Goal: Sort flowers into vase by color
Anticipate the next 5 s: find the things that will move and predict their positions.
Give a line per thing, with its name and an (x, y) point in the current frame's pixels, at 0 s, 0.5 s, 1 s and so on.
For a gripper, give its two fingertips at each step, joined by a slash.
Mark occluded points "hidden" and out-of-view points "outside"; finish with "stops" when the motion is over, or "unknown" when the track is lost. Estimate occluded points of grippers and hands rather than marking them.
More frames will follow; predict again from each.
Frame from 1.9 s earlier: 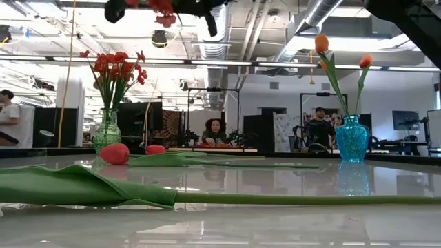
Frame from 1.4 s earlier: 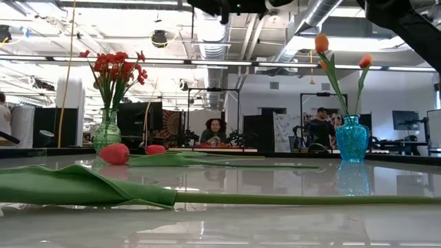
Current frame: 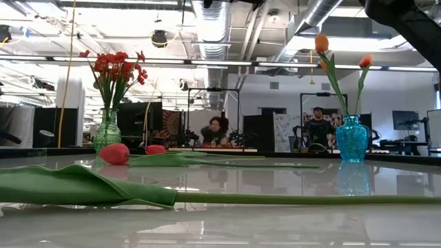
red flower sprig: hidden hidden hidden hidden hidden (125, 22) (127, 29) (129, 39) (128, 46) (127, 53) (124, 57)
robot's left gripper: outside outside outside outside outside (140, 5)/(140, 5) (133, 30)/(133, 30) (132, 50)/(132, 50) (130, 53)/(130, 53) (132, 62)/(132, 62) (128, 66)/(128, 66)
robot's right gripper: outside outside outside outside (211, 2)/(207, 15) (219, 16)/(216, 28) (221, 20)/(217, 32) (211, 16)/(207, 26) stops

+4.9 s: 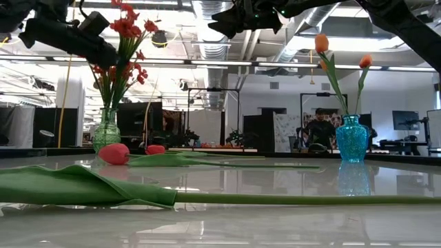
red flower sprig: (125, 55) (121, 67) (119, 75) (119, 80) (120, 83) stops
robot's left gripper: (129, 63)/(129, 63) (125, 76)/(125, 76) (120, 90)/(120, 90) (118, 94)/(119, 94) (115, 94)/(121, 94) (112, 90)/(119, 90) (104, 85)/(111, 85) (99, 83)/(106, 81) (107, 73)/(113, 65) (111, 65)/(115, 54) (130, 68)/(133, 56)
robot's right gripper: (212, 16)/(207, 25) (212, 16)/(207, 25) (212, 16)/(207, 25) (212, 16)/(207, 25) (211, 15)/(207, 23) (211, 14)/(207, 23) (211, 14)/(207, 22) (213, 18)/(209, 27) (225, 68)/(223, 76) (220, 118)/(218, 123) (212, 138)/(210, 141)

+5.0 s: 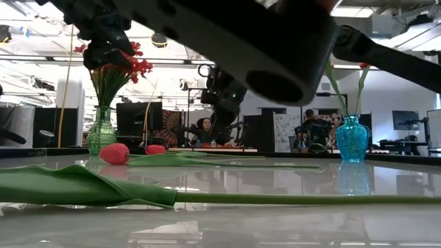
robot's left gripper: (130, 68)/(133, 56) (137, 64)/(140, 53) (137, 64)/(140, 53) (137, 64)/(139, 53) (137, 65)/(140, 55) (138, 66)/(142, 56) (140, 63)/(142, 54) (140, 63)/(142, 55) (142, 64)/(144, 57) stops
robot's right gripper: (212, 138)/(210, 141) (211, 147)/(211, 150) (224, 157)/(223, 160) (223, 159)/(222, 160) (222, 160)/(222, 160) (224, 152)/(225, 152) (238, 147)/(239, 149) (243, 140)/(244, 143) (240, 143)/(239, 143) (245, 162)/(244, 161) (244, 163)/(244, 163)

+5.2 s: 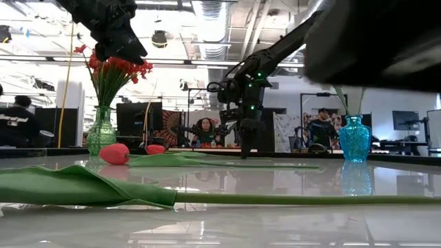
red tulip: (194, 153) (198, 125) (204, 46) hidden hidden hidden (211, 7) (210, 8) (208, 10) (206, 12) (205, 14)
robot's left gripper: (143, 63)/(145, 56) (165, 29)/(166, 18) outside outside outside outside outside outside outside outside outside
robot's right gripper: (245, 163)/(245, 163) (251, 128)/(251, 128) (242, 67)/(242, 67) outside outside outside outside outside outside outside outside

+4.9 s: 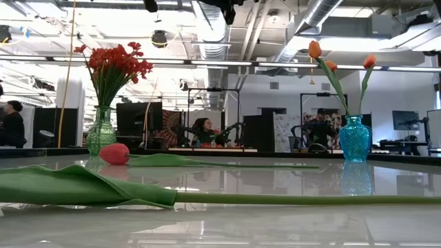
robot's right gripper: outside outside/(197, 2) outside outside outside outside outside outside outside stops

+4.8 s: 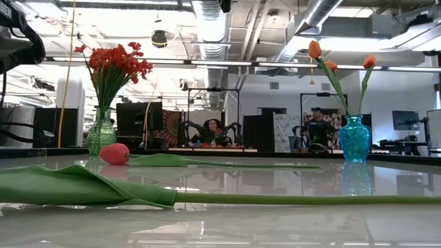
robot's left gripper: outside outside outside outside outside (82, 5)/outside (101, 9)/outside (101, 6)/outside (135, 8)/outside (135, 18)/(133, 3) (136, 18)/(133, 2)
robot's right gripper: outside outside outside outside/(195, 8) (205, 49)/(208, 63) (222, 115)/(219, 125) (220, 132)/(215, 136) (208, 134)/(210, 138) (233, 154)/(234, 156) (214, 153)/(215, 155) (221, 170)/(222, 168)

